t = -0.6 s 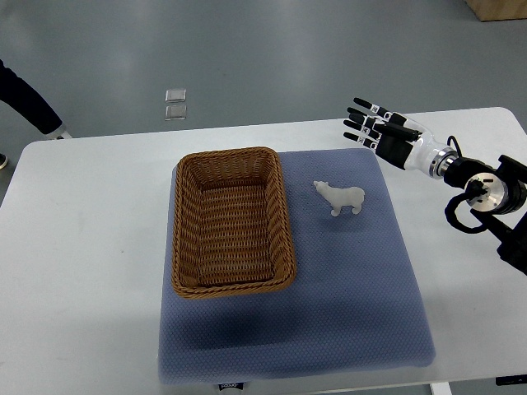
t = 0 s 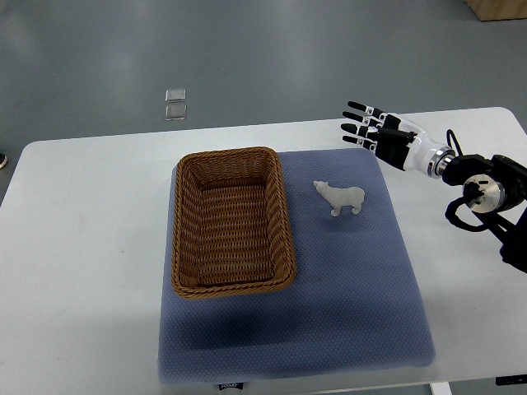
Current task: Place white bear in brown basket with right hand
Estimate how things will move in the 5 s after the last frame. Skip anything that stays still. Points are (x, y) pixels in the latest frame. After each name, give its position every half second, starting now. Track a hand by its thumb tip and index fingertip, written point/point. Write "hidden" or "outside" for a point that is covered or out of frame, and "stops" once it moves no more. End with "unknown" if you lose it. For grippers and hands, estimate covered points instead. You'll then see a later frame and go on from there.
white toy bear: (340, 197) (340, 197) (340, 197) (340, 197) (339, 196) (339, 195) (325, 180) (294, 162) (238, 177) (226, 199) (212, 217)
black and white robot hand: (369, 135)/(348, 104) (347, 167)/(327, 125) (331, 196)/(310, 147) (335, 214)/(313, 168) (337, 211)/(320, 170) (339, 207)/(328, 173) (326, 191)/(319, 160) (296, 173)/(289, 143) (241, 190)/(232, 157) (234, 208)/(219, 171) (244, 201)/(219, 144)

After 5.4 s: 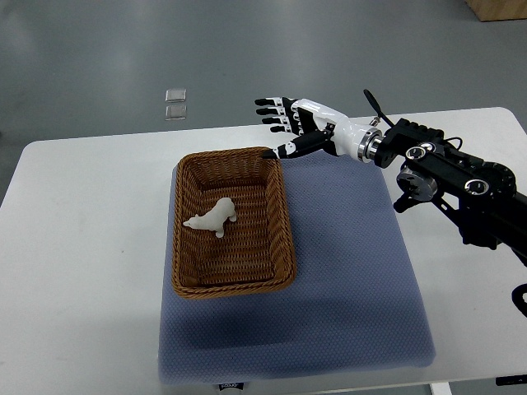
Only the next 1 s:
black and white robot hand: (263, 156)/(255, 102) (299, 147)/(287, 106) (336, 139)/(319, 111)

